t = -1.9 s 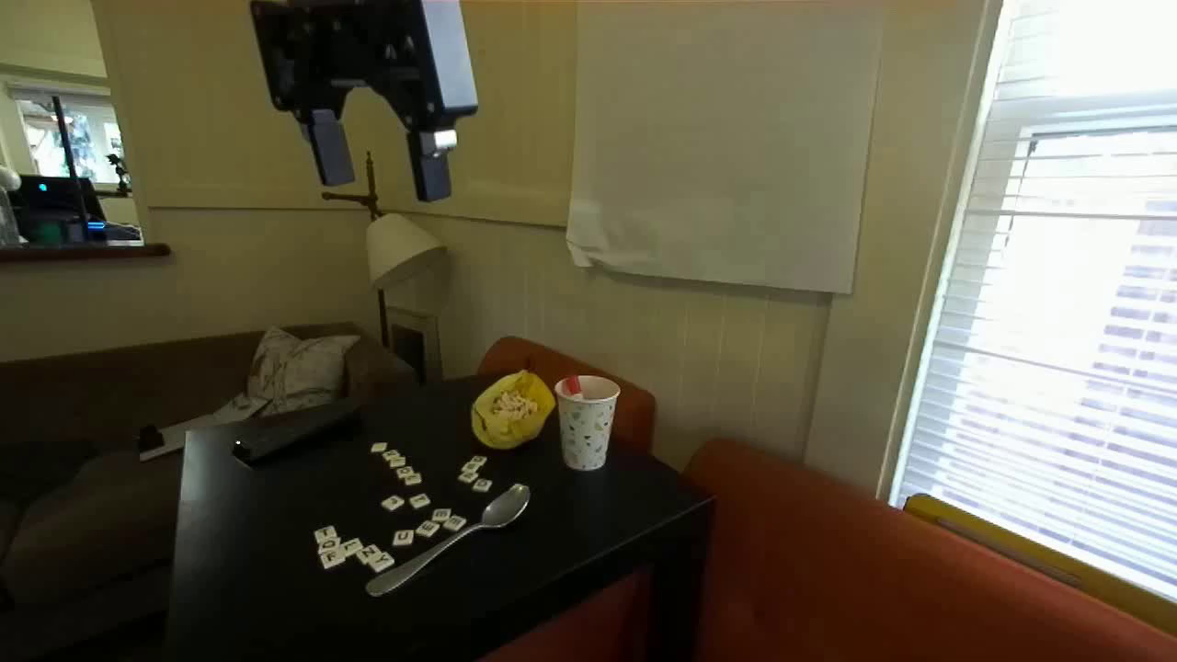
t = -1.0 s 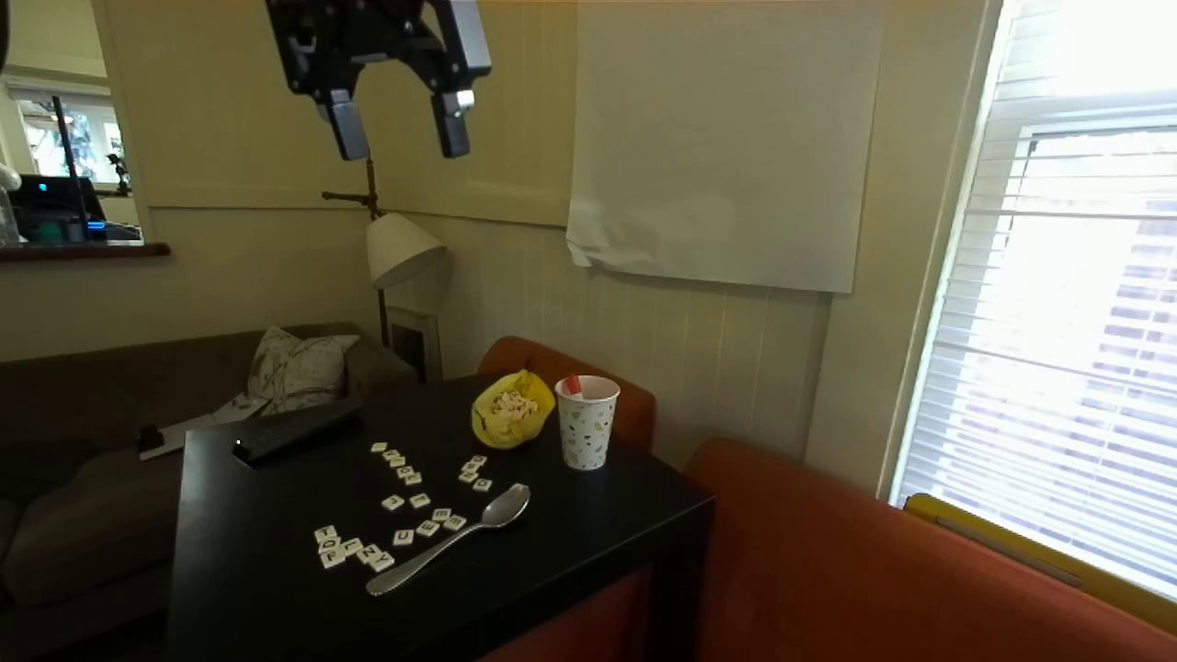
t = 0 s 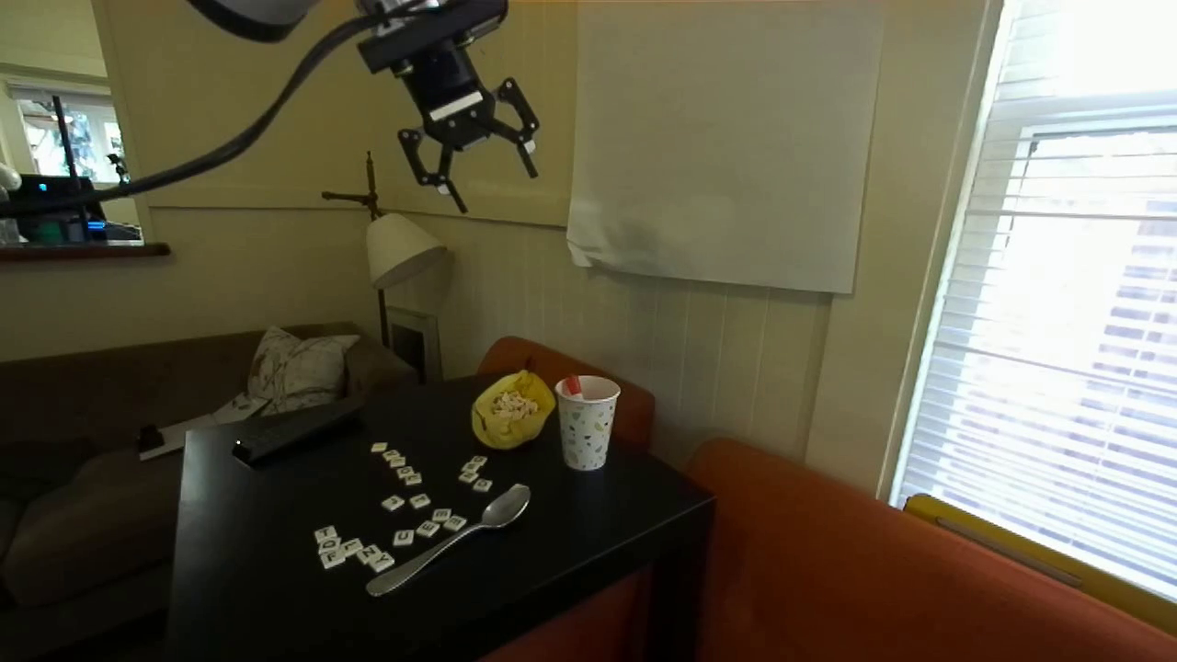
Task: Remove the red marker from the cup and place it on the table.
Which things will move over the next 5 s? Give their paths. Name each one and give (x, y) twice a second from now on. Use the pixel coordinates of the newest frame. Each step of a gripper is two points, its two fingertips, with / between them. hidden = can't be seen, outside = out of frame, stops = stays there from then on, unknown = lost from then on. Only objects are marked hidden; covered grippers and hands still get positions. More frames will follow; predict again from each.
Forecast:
gripper: (534, 178)/(470, 211) (557, 260)/(503, 290) (557, 260)/(503, 289) (553, 272)/(500, 300) (563, 300)/(511, 326) (579, 320)/(528, 343) (587, 340)/(541, 360) (599, 350)/(557, 368) (595, 356)/(560, 371) (587, 369)/(559, 380) (590, 375)/(569, 383)

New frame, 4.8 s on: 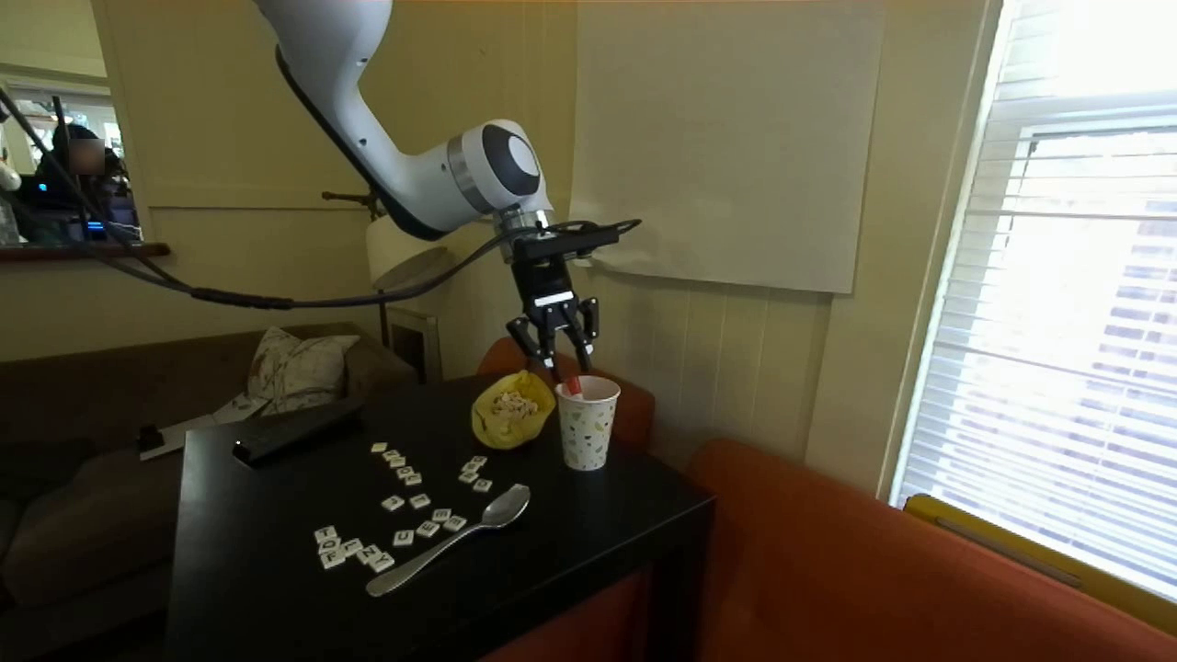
red and white marker: (581, 414) (584, 414) (587, 414) (590, 411) (593, 390) (586, 337) (518, 318) (453, 304) (460, 315) (461, 334) (436, 368)
gripper: (589, 374)/(563, 384) (589, 376)/(575, 381) (589, 377)/(576, 382) (588, 379)/(580, 382) (596, 354)/(588, 358) (585, 295)/(576, 299) (515, 253)/(507, 258) (451, 261)/(445, 264) (447, 281)/(441, 285) (450, 296)/(444, 300) (425, 329)/(417, 333)

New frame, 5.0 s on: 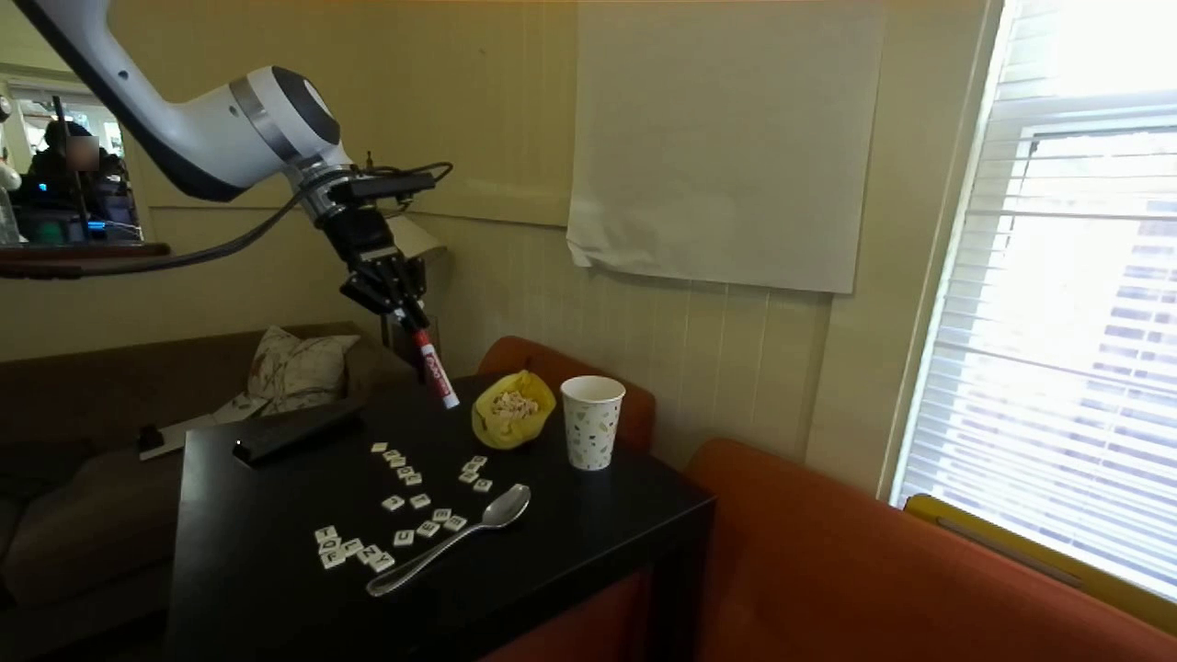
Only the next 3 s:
red and white marker: (436, 368) (439, 395) (455, 403) (460, 410) (457, 416) (457, 422) (458, 427)
gripper: (425, 329)/(417, 333) (426, 358)/(418, 362) (444, 366)/(437, 371) (444, 379)/(437, 384) (438, 388)/(432, 393) (439, 403)/(432, 408) (436, 330)/(408, 348)

